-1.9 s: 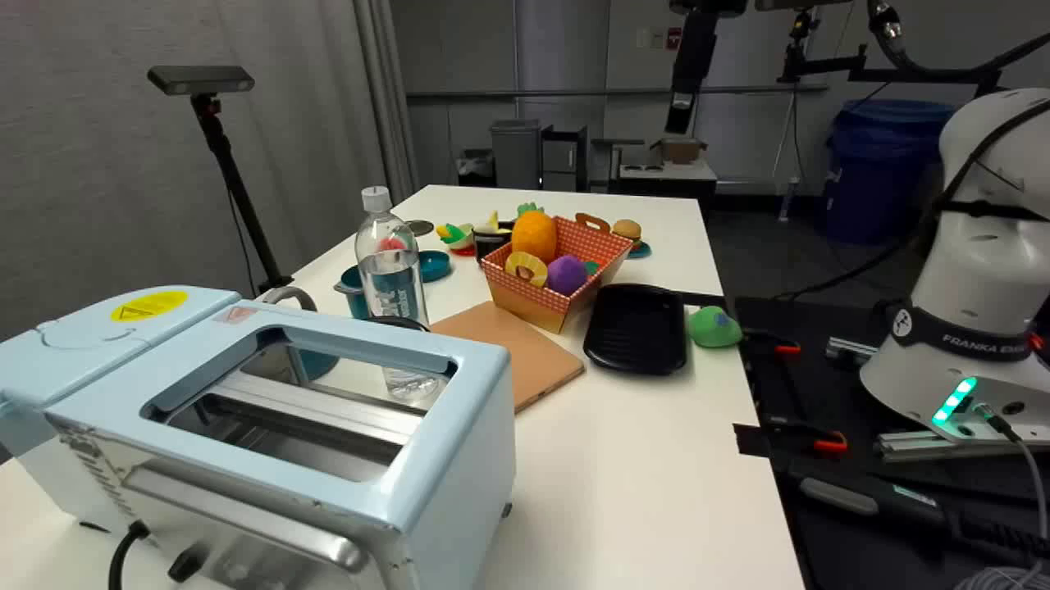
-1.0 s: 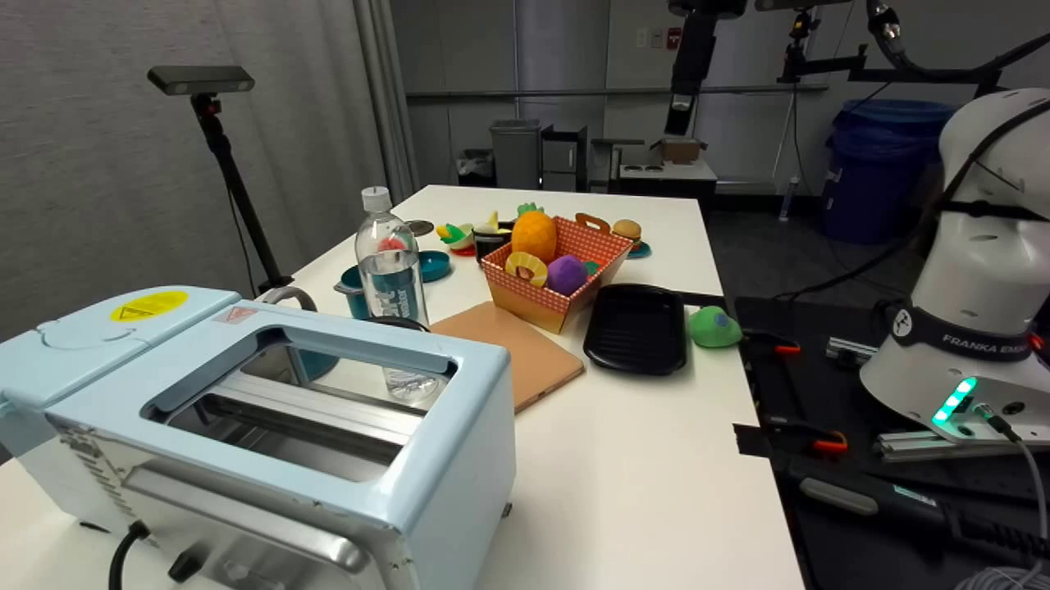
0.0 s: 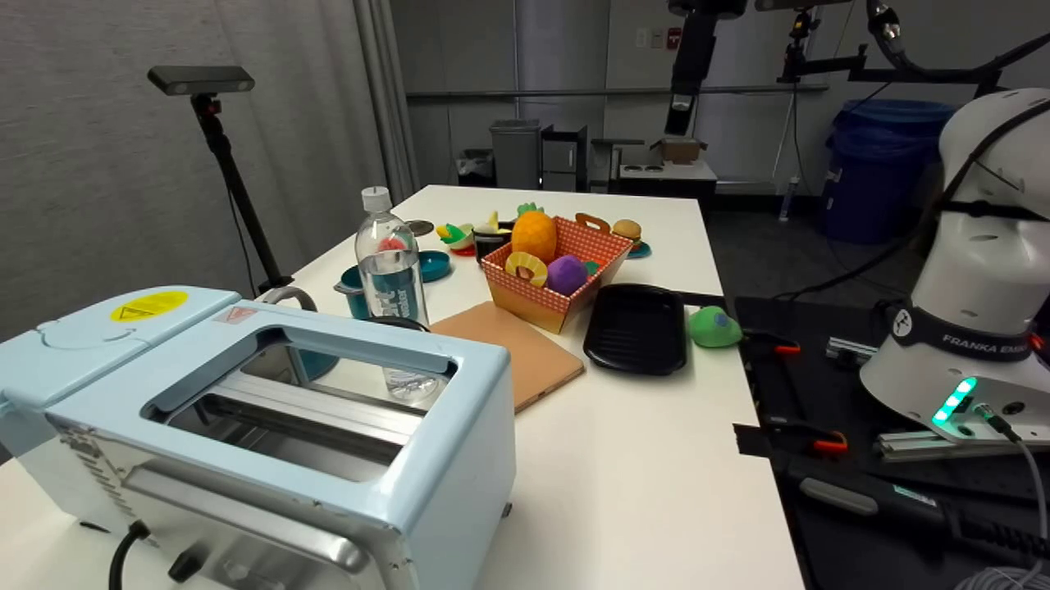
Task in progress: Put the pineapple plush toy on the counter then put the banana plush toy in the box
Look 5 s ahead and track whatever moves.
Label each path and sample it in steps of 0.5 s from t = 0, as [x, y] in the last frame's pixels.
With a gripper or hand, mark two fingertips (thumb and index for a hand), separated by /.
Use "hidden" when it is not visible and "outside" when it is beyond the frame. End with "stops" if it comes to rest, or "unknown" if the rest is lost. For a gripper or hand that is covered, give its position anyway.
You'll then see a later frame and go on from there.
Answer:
gripper: [678, 127]/[675, 133] [678, 129]/[675, 136] [674, 145]/[670, 153] [646, 149]/[632, 155] [628, 146]/[606, 149] [611, 155]/[585, 158] [585, 168]/[557, 173] [568, 180]/[539, 187] [560, 193]/[530, 202] [558, 207]/[529, 218] [551, 212]/[522, 223]

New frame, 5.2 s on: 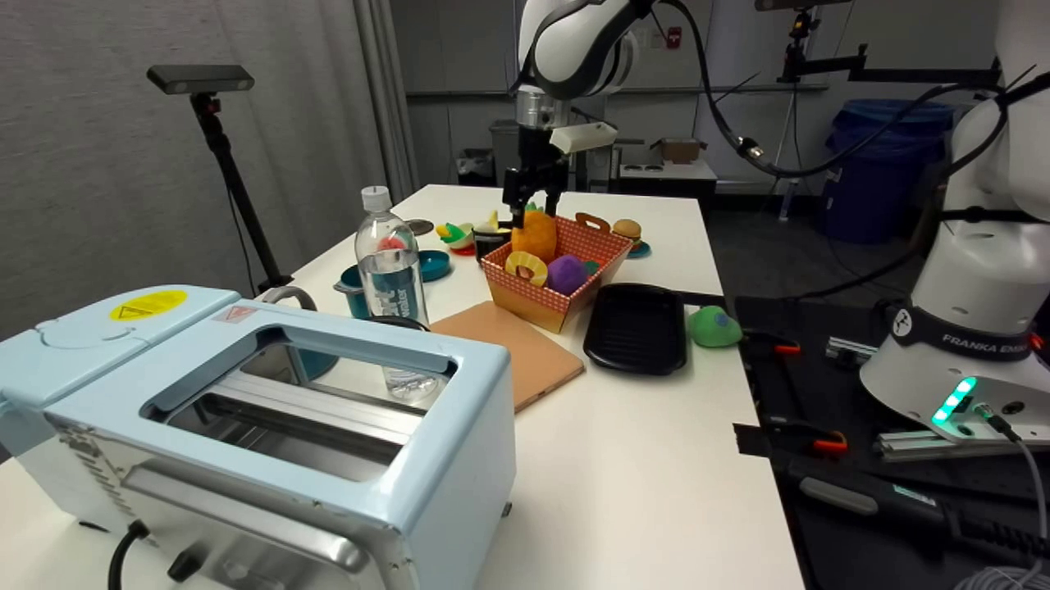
orange pineapple plush toy: [533, 236] [535, 238] [530, 237] [508, 218] [481, 198] [463, 194] [443, 200] [424, 205] [411, 213] [407, 226] [422, 245]
human hand: outside outside outside outside outside [922, 144]/[903, 152] [903, 146]/[881, 156] [885, 147]/[864, 157] [878, 148]/[855, 157] [877, 148]/[853, 156] [888, 146]/[863, 152]
gripper: [549, 215]/[520, 226] [546, 230]/[520, 243] [535, 238]/[522, 245] [510, 220]/[502, 223] [480, 196]/[473, 199] [463, 193]/[455, 195] [446, 201]/[438, 203] [426, 204]/[418, 207] [406, 215]/[398, 218] [405, 216]/[389, 224] [414, 210]/[380, 225]

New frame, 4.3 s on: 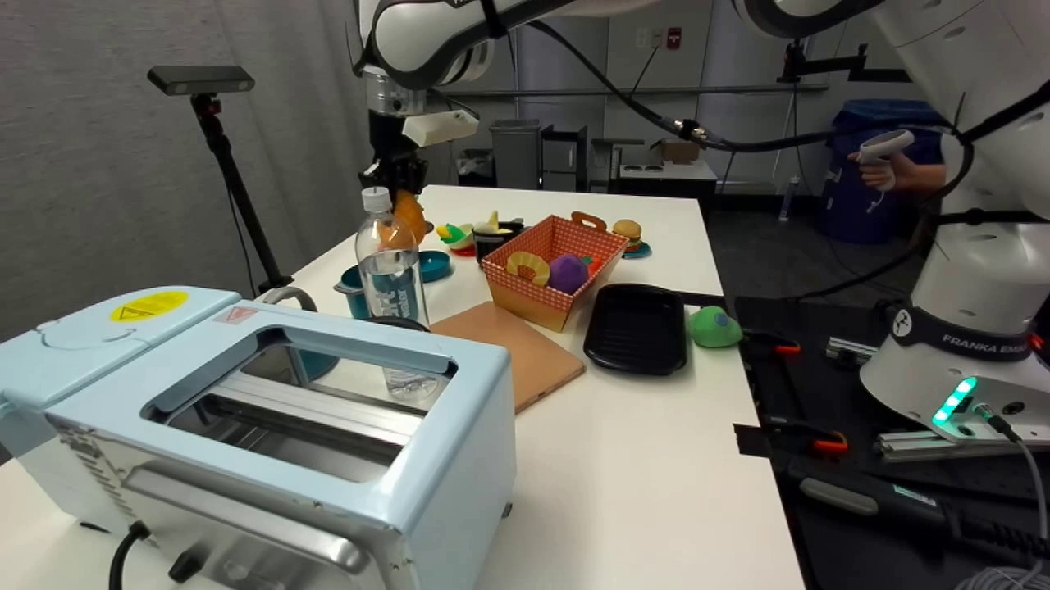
orange pineapple plush toy: [402, 220] [417, 239] [432, 258] [446, 275] stops
human hand: [873, 149]/[850, 157] [884, 147]/[859, 153] [895, 145]/[869, 150] [907, 143]/[879, 146] [930, 141]/[906, 145] [947, 142]/[930, 147] outside outside outside outside outside
gripper: [403, 218]/[393, 223] [412, 212]/[382, 225] [413, 211]/[379, 227] [419, 200]/[385, 213] [433, 183]/[398, 193] [451, 175]/[416, 182] [475, 175]/[441, 179] [497, 182]/[463, 186] [507, 189]/[474, 193] [516, 191]/[482, 195] [516, 200]/[483, 204]

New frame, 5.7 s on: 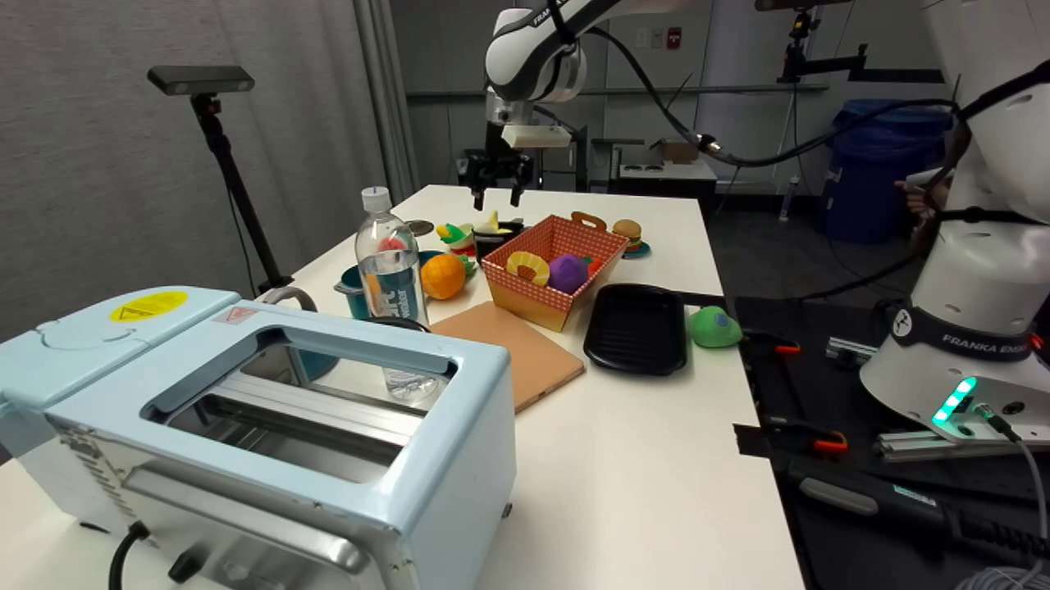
small black pot: [497, 243] [497, 243] [497, 243] [497, 243] [498, 242] [499, 242] [500, 241] [500, 240] [499, 238] [482, 244] [477, 252]
human hand: [920, 179]/[897, 182] [909, 184]/[885, 187] [905, 190]/[881, 194] [903, 197]/[880, 201] [906, 198]/[883, 203] [912, 193]/[890, 200] [918, 189]/[896, 196] outside outside outside outside
gripper: [514, 204]/[481, 208] [507, 205]/[474, 209] [502, 207]/[469, 211] [502, 212]/[469, 216] [501, 221]/[469, 226] [488, 225]/[472, 228] [477, 222]/[474, 222] [476, 221]/[473, 221] [477, 216]/[475, 216] [479, 215]/[477, 216] [476, 205]/[474, 205]

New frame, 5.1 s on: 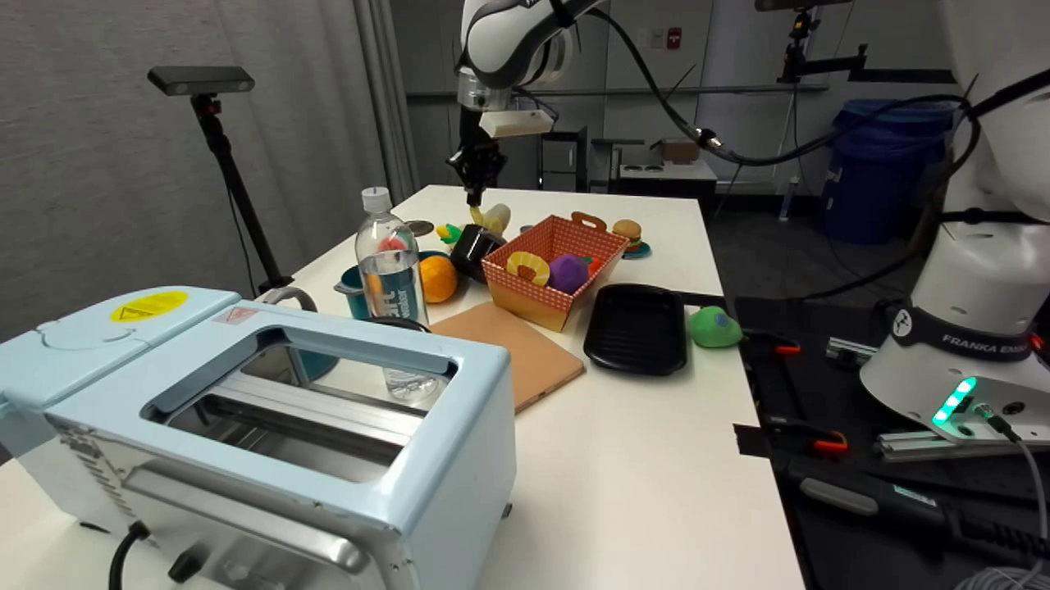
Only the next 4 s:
peeled banana plush toy: [491, 221] [487, 218] [482, 223] [493, 202] [514, 197] [538, 196] [561, 195] [549, 238] [545, 246]
gripper: [476, 203]/[473, 203] [472, 191]/[469, 191] [473, 191]/[471, 191] [488, 169]/[485, 170] [520, 143]/[517, 143] [544, 163]/[542, 163] [561, 159]/[559, 159] [572, 154]/[556, 153] [585, 129]/[552, 124]

